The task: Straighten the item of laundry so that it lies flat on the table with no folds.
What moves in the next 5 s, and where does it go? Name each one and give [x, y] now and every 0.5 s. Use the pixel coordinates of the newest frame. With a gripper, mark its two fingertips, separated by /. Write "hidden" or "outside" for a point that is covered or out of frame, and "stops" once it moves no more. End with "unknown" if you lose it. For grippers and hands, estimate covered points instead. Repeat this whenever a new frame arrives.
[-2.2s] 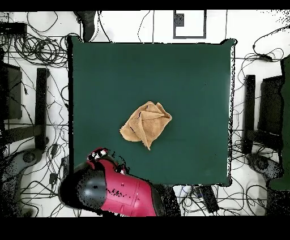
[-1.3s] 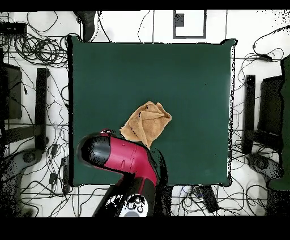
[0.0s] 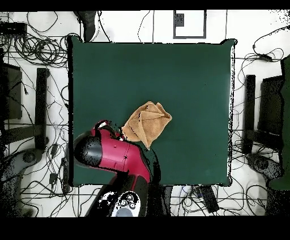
gripper: [115, 124]/[122, 130] [117, 125]/[125, 131] [115, 126]/[123, 132] [115, 123]/[123, 128] [121, 121]/[129, 127] [122, 122]/[130, 127] [119, 121]/[127, 125] [125, 123]/[134, 127] [123, 122]/[132, 126] [118, 118]/[128, 120] [129, 112]/[138, 112]

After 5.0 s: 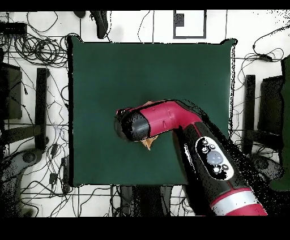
gripper: [127, 112]/[137, 113] [136, 112]/[145, 112] [132, 117]/[141, 115] [131, 129]/[141, 127] [140, 133]/[150, 132] [146, 136]/[156, 134] [141, 140]/[150, 138] [137, 144]/[145, 141] [137, 148]/[145, 145] [136, 153]/[144, 150] [136, 153]/[144, 151]

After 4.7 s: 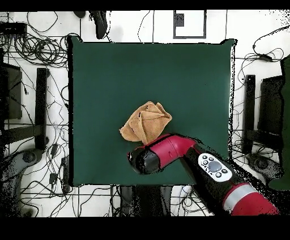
gripper: [135, 154]/[143, 151] [137, 153]/[145, 150] [143, 145]/[152, 143] [143, 142]/[152, 140] [140, 144]/[148, 141] [140, 147]/[148, 144] [142, 149]/[150, 147] [143, 152]/[151, 150] [141, 153]/[149, 150] [140, 150]/[148, 148] [141, 150]/[148, 148]

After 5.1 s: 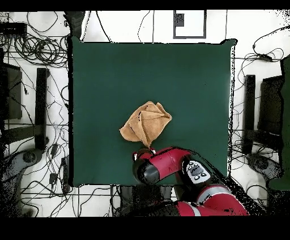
gripper: [141, 150]/[148, 148] [141, 147]/[149, 146] [143, 143]/[151, 142] [142, 143]/[151, 142] [142, 143]/[151, 142] [143, 143]/[151, 142] [144, 142]/[153, 141] [144, 141]/[153, 141] [142, 140]/[151, 140] [142, 141]/[150, 140] [140, 145]/[148, 144]

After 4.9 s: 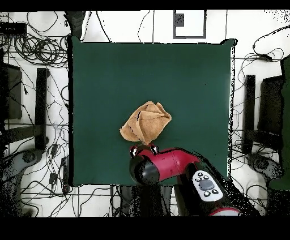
gripper: [140, 144]/[149, 143] [136, 145]/[145, 143] [132, 141]/[141, 138] [130, 140]/[139, 137] [132, 140]/[140, 137] [134, 142]/[142, 140] [131, 142]/[139, 139] [126, 143]/[134, 138] [131, 139]/[139, 135] [133, 136]/[141, 133] [134, 136]/[142, 132]

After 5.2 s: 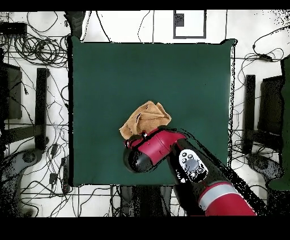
gripper: [135, 136]/[142, 132] [139, 135]/[146, 131] [145, 136]/[153, 133] [145, 137]/[153, 134] [145, 137]/[153, 134] [144, 137]/[152, 134] [144, 139]/[152, 136] [143, 141]/[151, 138] [141, 143]/[149, 141] [138, 146]/[146, 143] [137, 147]/[145, 144]

